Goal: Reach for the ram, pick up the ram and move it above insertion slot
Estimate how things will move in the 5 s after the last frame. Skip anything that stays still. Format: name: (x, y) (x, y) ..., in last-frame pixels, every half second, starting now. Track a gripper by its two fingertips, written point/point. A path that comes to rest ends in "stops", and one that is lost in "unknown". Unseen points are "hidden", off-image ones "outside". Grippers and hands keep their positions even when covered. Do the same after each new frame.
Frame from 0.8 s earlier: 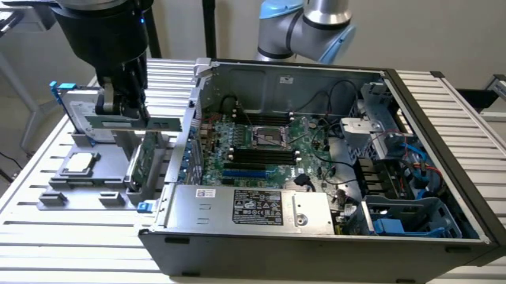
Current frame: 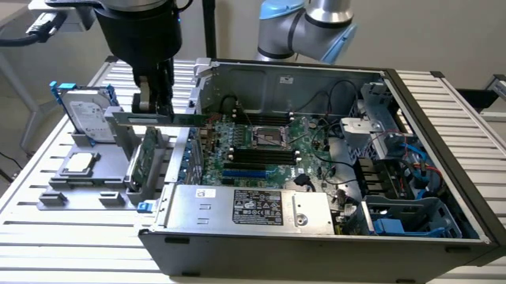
green RAM stick: (161, 120) (178, 119) (193, 118) (206, 117) (222, 117) (233, 112) (241, 106) (249, 103) (258, 102) (263, 102) (267, 102)
gripper: (164, 119)/(164, 121) (180, 118)/(180, 120) (196, 117)/(195, 119) (211, 117)/(211, 119) (227, 117)/(227, 119) (239, 114)/(239, 116) (244, 107)/(244, 109) (251, 102)/(251, 103) (260, 100)/(261, 102) (267, 102)/(268, 104) (272, 101)/(272, 103)

